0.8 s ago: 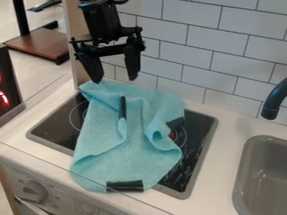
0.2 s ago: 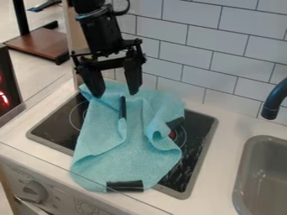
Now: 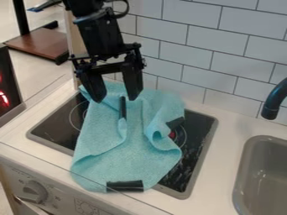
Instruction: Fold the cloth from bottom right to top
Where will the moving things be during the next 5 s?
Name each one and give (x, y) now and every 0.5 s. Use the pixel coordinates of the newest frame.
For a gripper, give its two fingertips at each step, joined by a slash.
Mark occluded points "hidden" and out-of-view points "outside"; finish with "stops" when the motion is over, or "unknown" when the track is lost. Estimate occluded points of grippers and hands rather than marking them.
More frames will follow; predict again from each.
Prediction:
light blue cloth: (128, 135) (128, 135) (128, 135) (128, 135) (128, 135) (130, 135) (131, 135) (143, 134) (149, 123) (150, 116) (151, 116)
black gripper: (99, 102)/(132, 100) (107, 127)/(142, 132) (116, 149)/(148, 165) (119, 165)/(148, 187) (124, 174)/(150, 198) (131, 180)/(146, 193) (137, 183)/(143, 189) (142, 173)/(148, 177) (149, 129)/(153, 133) (155, 97)/(159, 100) (156, 97)/(160, 100)

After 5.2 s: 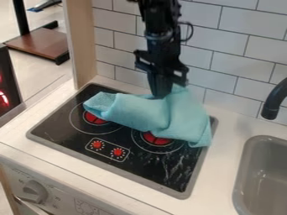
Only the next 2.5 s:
light blue cloth: (152, 116) (149, 114) (144, 114) (141, 117) (141, 119) (141, 120)
black gripper: (157, 97)/(161, 100) (157, 107)/(161, 109) (154, 113)/(158, 116) (139, 107)/(159, 118) (135, 98)/(159, 114) (130, 70)/(160, 83)

